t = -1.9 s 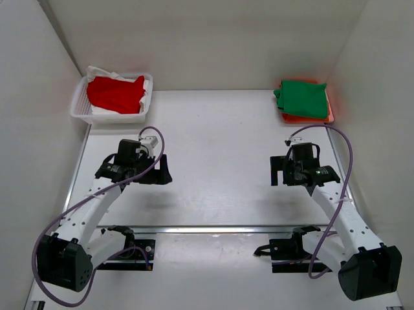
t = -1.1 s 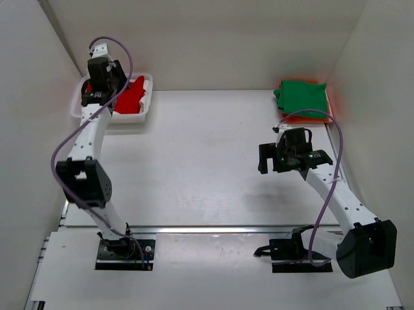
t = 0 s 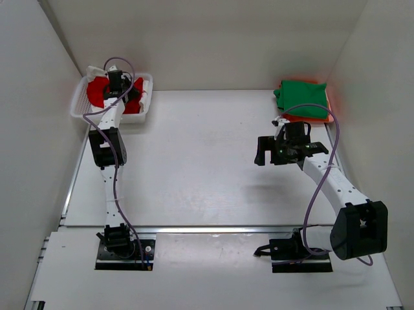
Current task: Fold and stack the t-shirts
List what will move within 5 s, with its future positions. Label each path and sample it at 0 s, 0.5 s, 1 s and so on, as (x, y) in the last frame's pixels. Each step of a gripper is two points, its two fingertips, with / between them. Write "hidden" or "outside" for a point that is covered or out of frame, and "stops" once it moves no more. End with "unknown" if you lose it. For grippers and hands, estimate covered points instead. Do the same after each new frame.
red t-shirt: (116, 94) (119, 81) (152, 58) (204, 129) (189, 164) (186, 169) (186, 172) (193, 173) (194, 173) (206, 159) (160, 154)
robot's left gripper: (133, 94)/(137, 91) (129, 81)/(130, 80) (140, 34)/(141, 33) (179, 100)/(180, 99) (167, 171)/(168, 170) (163, 168)/(165, 167) (141, 154)/(160, 148) (145, 195)/(163, 190) (156, 199)/(157, 198) (137, 120)/(137, 120) (101, 95)/(101, 95)
robot's right gripper: (256, 161)/(276, 159) (255, 162)/(274, 161) (255, 170)/(274, 169) (253, 165)/(272, 163) (234, 177)/(242, 174) (226, 194)/(239, 193) (238, 184)/(238, 184) (257, 179)/(257, 179) (256, 179)/(256, 179) (276, 133)/(276, 133) (308, 103)/(308, 103)

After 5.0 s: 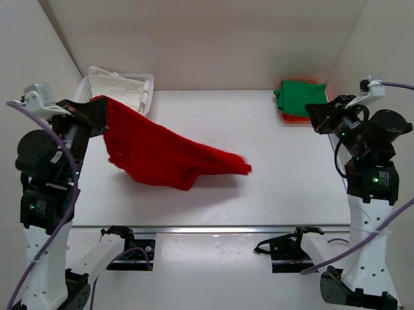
red t-shirt: (163, 152) (122, 174) (122, 179) (117, 180) (123, 179) (156, 161) (179, 154) (190, 166) (190, 167) (203, 137) (190, 136)
robot's left gripper: (103, 97)/(103, 97) (118, 111)/(118, 111) (97, 131)/(97, 131) (74, 142)/(74, 142) (77, 145)/(77, 145) (104, 134)/(104, 134) (105, 109)/(105, 109) (63, 121)/(63, 121) (131, 59)/(131, 59) (113, 53)/(113, 53) (82, 64)/(82, 64)
robot's right gripper: (306, 104)/(306, 104) (245, 153)/(245, 153) (176, 155)/(180, 154) (131, 167)/(140, 165) (136, 171)/(136, 171) (209, 108)/(209, 108) (311, 110)/(311, 110) (317, 137)/(317, 137) (286, 130)/(286, 130) (295, 112)/(295, 112) (308, 119)/(308, 119)

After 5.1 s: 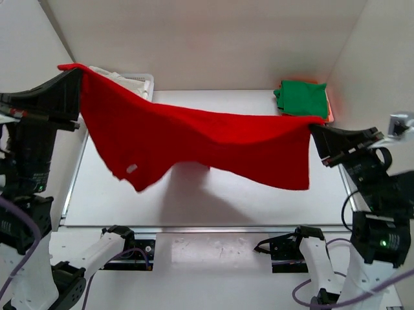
red t-shirt: (188, 136) (198, 156) (209, 159) (208, 156) (208, 156) (208, 156) (208, 156) (208, 155) (208, 152) (210, 141) (203, 141)
robot's left gripper: (76, 66)/(76, 66) (82, 44)/(82, 44) (164, 80)/(164, 80) (160, 64)/(171, 60) (155, 139)/(165, 137) (162, 206)/(176, 204) (161, 227)/(176, 225) (176, 220)/(179, 219) (181, 203)/(181, 203) (166, 141)/(166, 141) (159, 100)/(159, 100)
robot's right gripper: (312, 120)/(312, 120) (306, 113)/(306, 113) (276, 129)/(276, 129) (275, 105)/(284, 110) (277, 153)/(290, 160) (281, 165)/(295, 171) (280, 167)/(294, 174) (282, 167)/(296, 174) (285, 172)/(285, 172) (293, 144)/(293, 144) (287, 132)/(287, 132)

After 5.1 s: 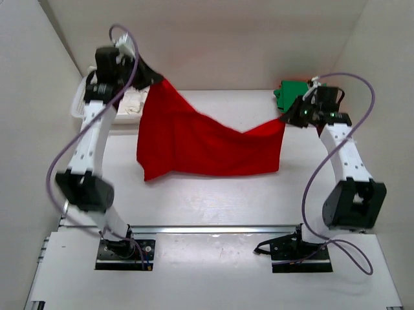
red t-shirt: (201, 142) (204, 96) (211, 123) (216, 155) (214, 159) (213, 154) stops
robot's left gripper: (161, 76)/(161, 76) (127, 28)/(127, 28) (160, 139)/(160, 139) (159, 182)/(159, 182) (165, 178)/(165, 178) (161, 156)/(161, 156) (160, 153)/(160, 153) (155, 151)/(156, 150) (144, 137)/(151, 133) (151, 158)/(159, 155) (152, 188)/(161, 187)
robot's right gripper: (281, 117)/(281, 117) (307, 68)/(307, 68) (288, 140)/(288, 140) (284, 182)/(284, 182) (285, 188)/(285, 188) (288, 179)/(288, 179) (284, 173)/(284, 173) (280, 171)/(280, 171) (280, 152)/(285, 159) (267, 153)/(274, 157) (250, 173)/(258, 176)

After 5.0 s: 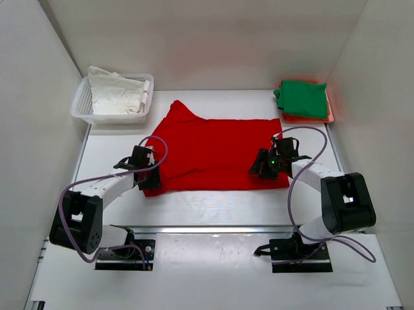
robot's left gripper: (152, 188)/(161, 186) (156, 173)/(165, 171) (167, 120)/(174, 118) (171, 98)/(179, 96) (172, 113)/(180, 111) (175, 113)/(175, 113) (175, 101)/(175, 101) (174, 100)/(175, 99) (171, 95)/(177, 94) (172, 108)/(177, 106) (173, 107)/(176, 106)
robot's right gripper: (250, 173)/(258, 176) (263, 183)/(271, 186) (262, 136)/(269, 139) (264, 126)/(273, 129) (274, 123)/(286, 129) (279, 125)/(290, 132) (282, 126)/(282, 126) stops

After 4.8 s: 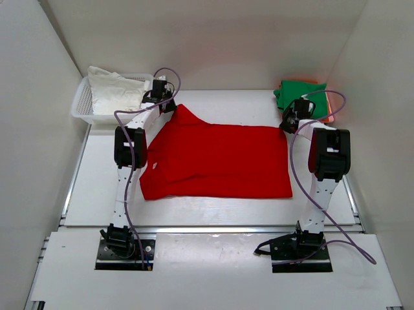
red t-shirt: (214, 159) (214, 159) (214, 159) (214, 160) (215, 164) (214, 169) (213, 171) stops
robot's left gripper: (173, 107)/(176, 106) (173, 108)/(175, 107) (171, 102)/(171, 102) (169, 112)/(170, 112) (163, 128)/(164, 128) (156, 155)/(157, 155) (156, 164)/(157, 164) (158, 168)/(159, 168) (161, 173)/(162, 173) (158, 170)/(162, 169) (166, 175)/(173, 173)
robot's right gripper: (282, 126)/(282, 126) (282, 126)/(282, 126) (282, 126)/(282, 126) (282, 129)/(282, 129) (286, 135)/(286, 135) (284, 145)/(284, 145) (284, 154)/(284, 154) (286, 157)/(286, 157) (286, 158)/(286, 158) (291, 158)/(295, 161) (279, 144)/(284, 146)

